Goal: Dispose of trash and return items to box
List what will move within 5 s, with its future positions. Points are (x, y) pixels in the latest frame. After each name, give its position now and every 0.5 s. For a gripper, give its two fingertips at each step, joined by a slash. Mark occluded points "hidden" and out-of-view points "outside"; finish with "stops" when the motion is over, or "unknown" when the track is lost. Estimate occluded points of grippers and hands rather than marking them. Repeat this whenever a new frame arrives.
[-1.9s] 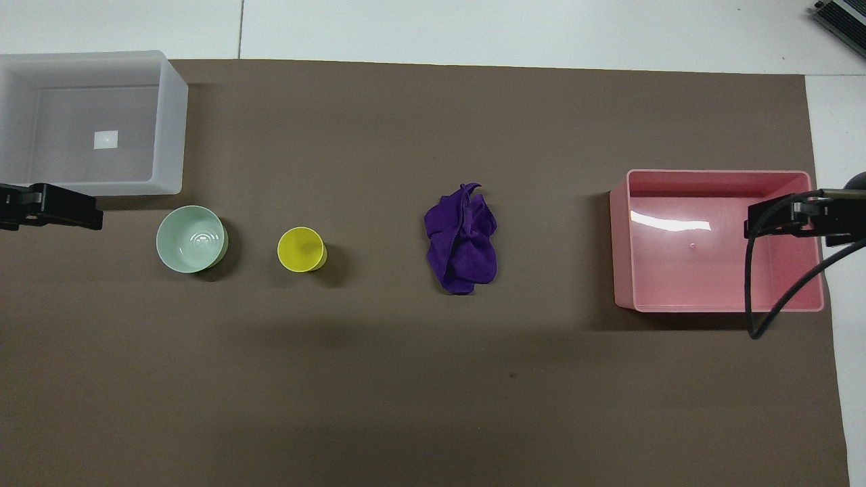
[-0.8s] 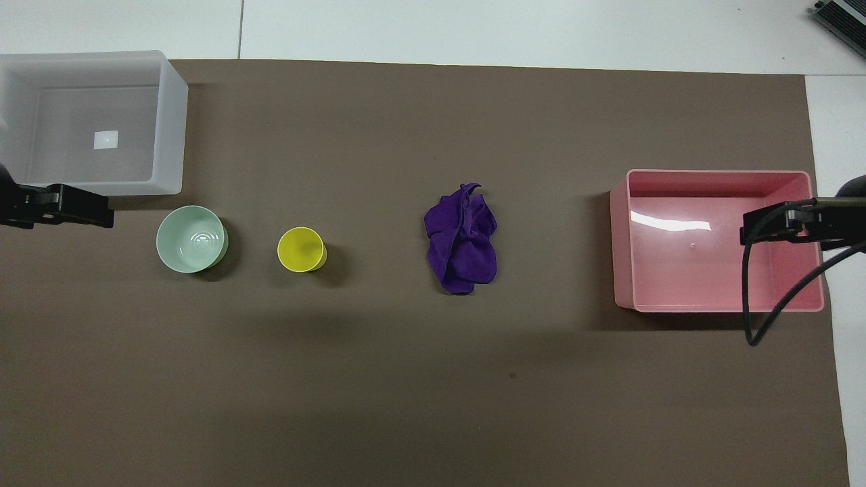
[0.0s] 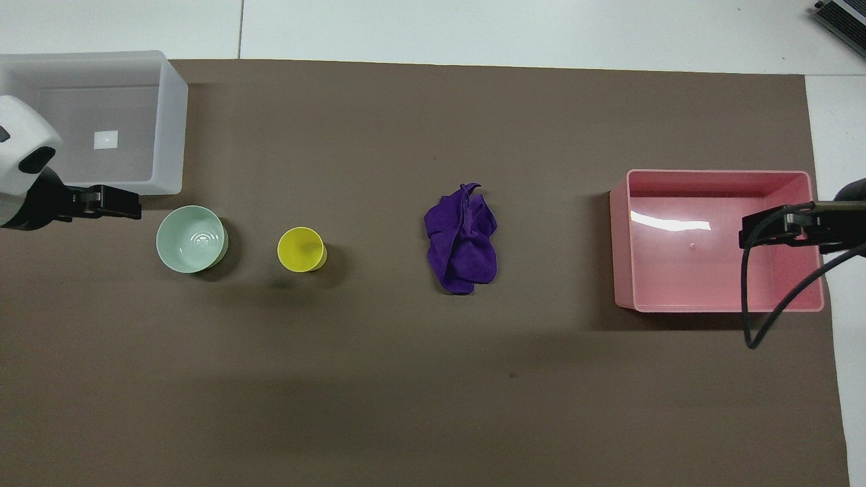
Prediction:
pale green bowl: (191, 239) (191, 239) (191, 239) (197, 238) (187, 234) (155, 191) (122, 159) (92, 134) (94, 125) (111, 130) (111, 130)
crumpled purple cloth: (461, 239) (461, 239) (461, 239) (461, 239) (461, 239) (461, 239) (461, 239) (462, 240) (480, 230) (559, 212) (673, 216)
robot's left gripper: (149, 208)/(89, 210) (168, 212)/(116, 215) (188, 233)/(142, 235) (173, 236)/(167, 236) (147, 230)/(145, 231) (112, 185)/(110, 185) (60, 147)/(58, 147) (40, 125)/(38, 126) (73, 133)/(71, 134) (82, 125)/(60, 128) (120, 126)/(66, 128)
robot's right gripper: (814, 246)/(740, 240) (803, 236)/(731, 230) (727, 214)/(664, 211) (640, 200)/(587, 203) (556, 210)/(507, 211) (501, 209)/(453, 210) (484, 221)/(442, 223) (463, 228)/(456, 228) (478, 216)/(475, 215) (597, 199)/(592, 198) (711, 207)/(707, 206)

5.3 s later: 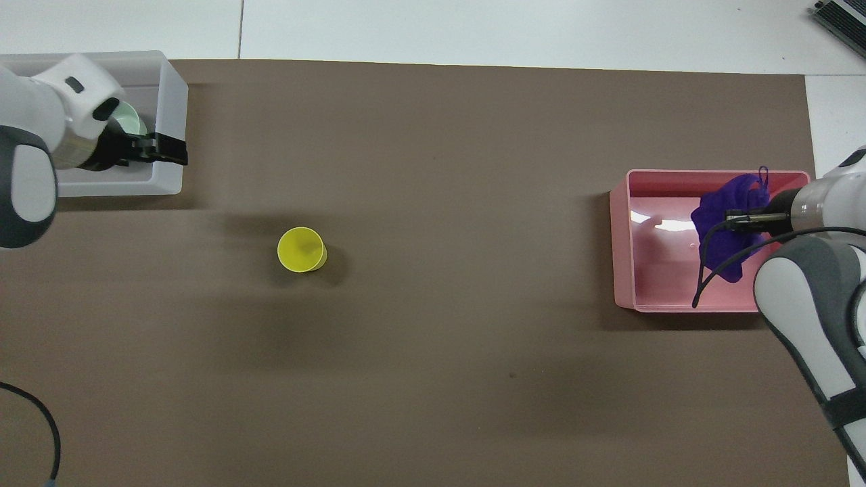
yellow cup: (302, 250) (302, 250) (302, 250) (302, 250) (211, 194) (131, 161) (103, 144) (98, 137) stops
crumpled purple cloth: (731, 225) (721, 240) (700, 251) stops
robot's left gripper: (178, 157)/(123, 158) (270, 210)/(219, 212) (300, 246)/(254, 243) (279, 243)/(276, 242) (195, 191)/(193, 191) (63, 148)/(61, 149) (54, 134)/(52, 134) (75, 141)/(70, 142) (102, 129)/(61, 133) (124, 145)/(64, 142) (100, 174)/(30, 168)
robot's right gripper: (733, 229)/(729, 229) (716, 249)/(708, 248) (736, 240)/(686, 236) (735, 232)/(678, 223) (809, 230)/(737, 219) (828, 236)/(752, 225) stops

